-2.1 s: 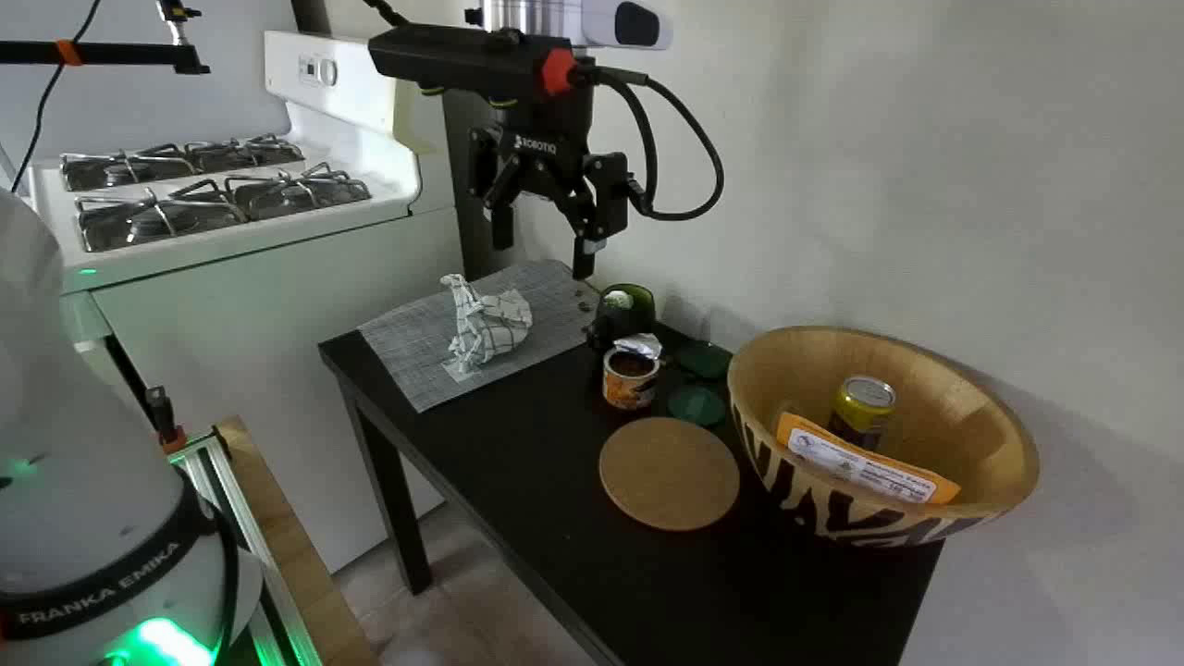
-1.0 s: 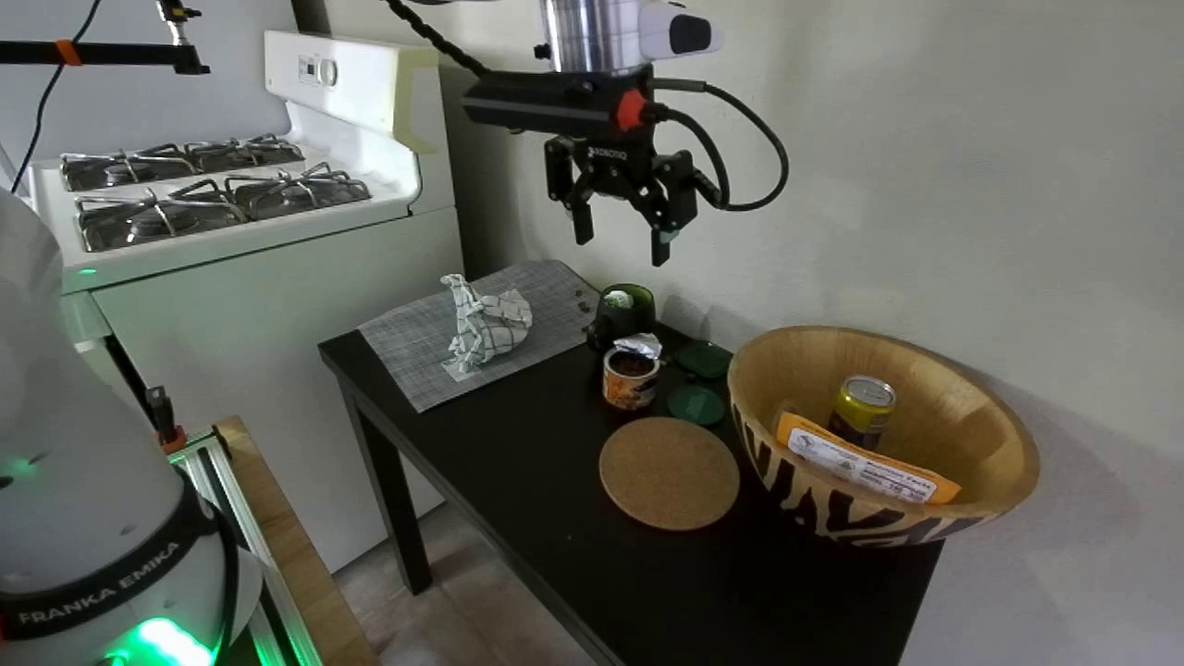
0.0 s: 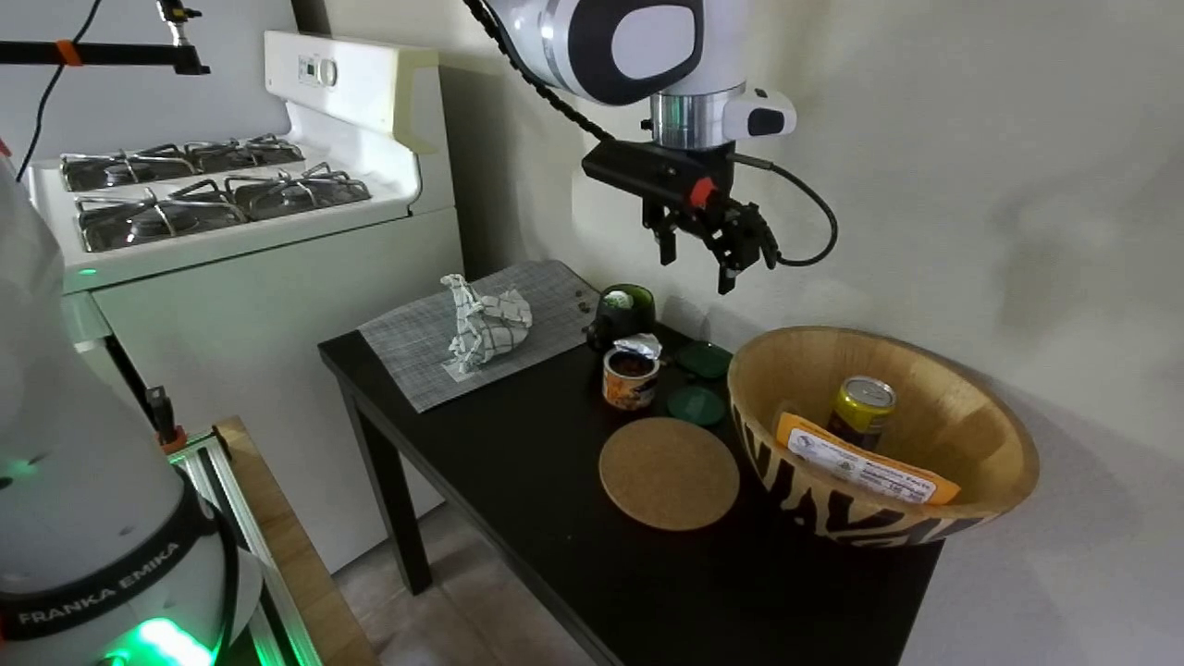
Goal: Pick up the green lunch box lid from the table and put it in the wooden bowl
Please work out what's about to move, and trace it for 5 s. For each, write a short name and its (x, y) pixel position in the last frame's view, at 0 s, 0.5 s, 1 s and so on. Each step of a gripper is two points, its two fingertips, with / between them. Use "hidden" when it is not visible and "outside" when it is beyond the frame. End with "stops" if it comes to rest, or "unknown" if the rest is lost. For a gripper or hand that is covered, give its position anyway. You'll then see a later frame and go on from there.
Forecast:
gripper: (726, 289)/(671, 264) (720, 316)/(671, 294) (719, 352)/(675, 329) (723, 354)/(679, 331) (716, 345)/(672, 326) (706, 332)/(662, 318) (698, 327)/(655, 314) (714, 333)/(671, 319) (723, 344)/(680, 329) (703, 334)/(662, 319) (709, 341)/(668, 324)

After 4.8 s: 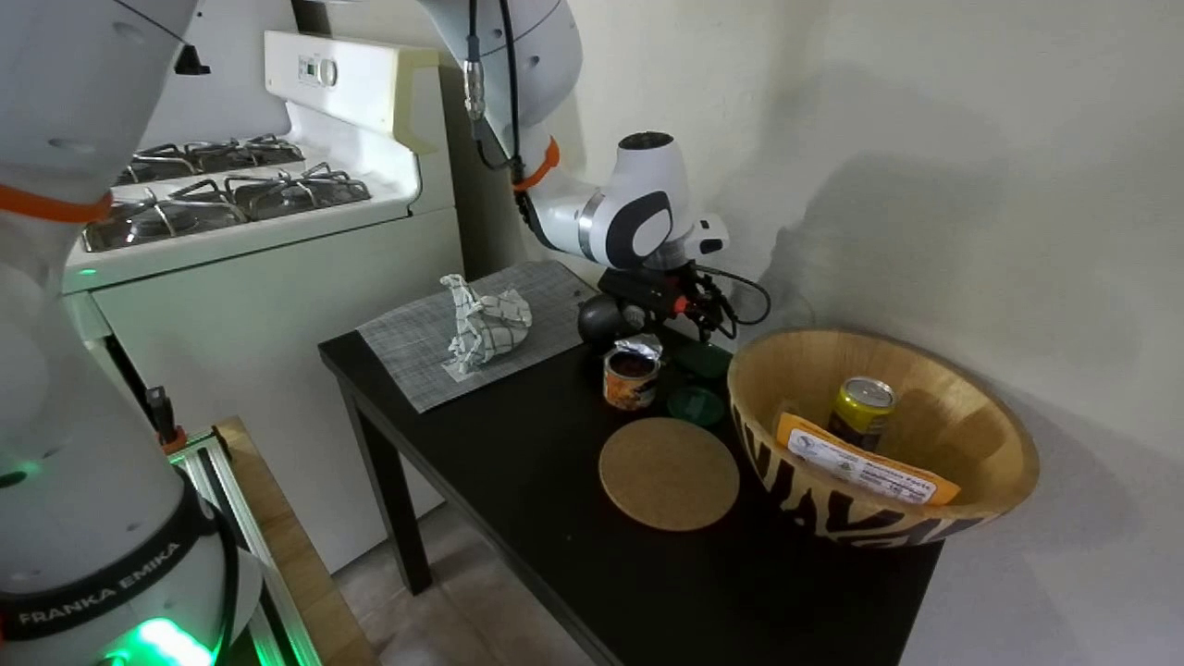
green lunch box lid: (703, 361) (703, 361) (703, 361) (703, 362) (703, 361) (700, 351) (697, 330) (718, 294) (740, 258) (758, 283) (789, 335)
dark green jar: (610, 314) (620, 318) (622, 321) (626, 323) (629, 324) (624, 324) (617, 326) (621, 326) (626, 326) stops
gripper: (704, 338)/(663, 322) (714, 346)/(673, 329) (714, 364)/(674, 345) (716, 372)/(680, 355) (712, 366)/(694, 359) (694, 355)/(691, 354) (690, 349)/(687, 348) (697, 321)/(694, 320) (724, 279)/(721, 278) (744, 304)/(741, 302) (761, 341)/(757, 338)

